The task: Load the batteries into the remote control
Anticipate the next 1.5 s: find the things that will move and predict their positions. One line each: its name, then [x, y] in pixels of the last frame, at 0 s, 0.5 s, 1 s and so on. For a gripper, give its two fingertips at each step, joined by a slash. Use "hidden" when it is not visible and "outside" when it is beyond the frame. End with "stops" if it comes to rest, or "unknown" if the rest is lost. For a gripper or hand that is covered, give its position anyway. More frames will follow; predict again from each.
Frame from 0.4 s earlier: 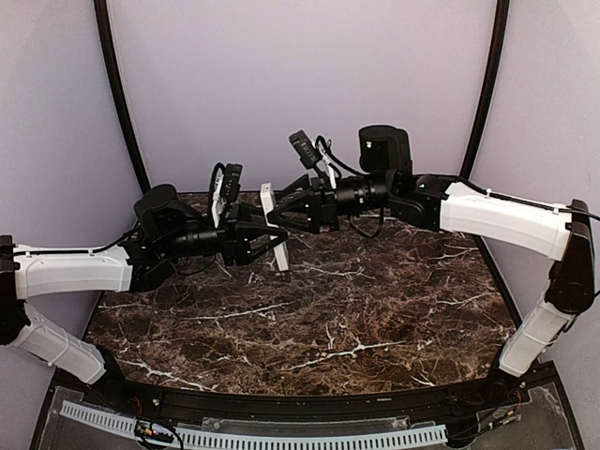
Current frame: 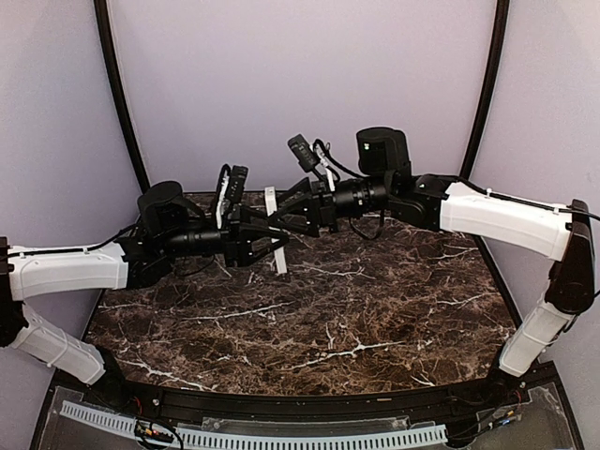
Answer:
white remote control: [276, 231] [274, 281] [275, 314] [278, 318]
robot's left gripper: [284, 223]/[287, 237] [267, 281]/[282, 293] [270, 305]/[287, 329] [272, 284]/[294, 308]
robot's right gripper: [270, 220]/[273, 207] [325, 179]/[343, 173] [333, 192]/[352, 186] [347, 195]/[373, 191]

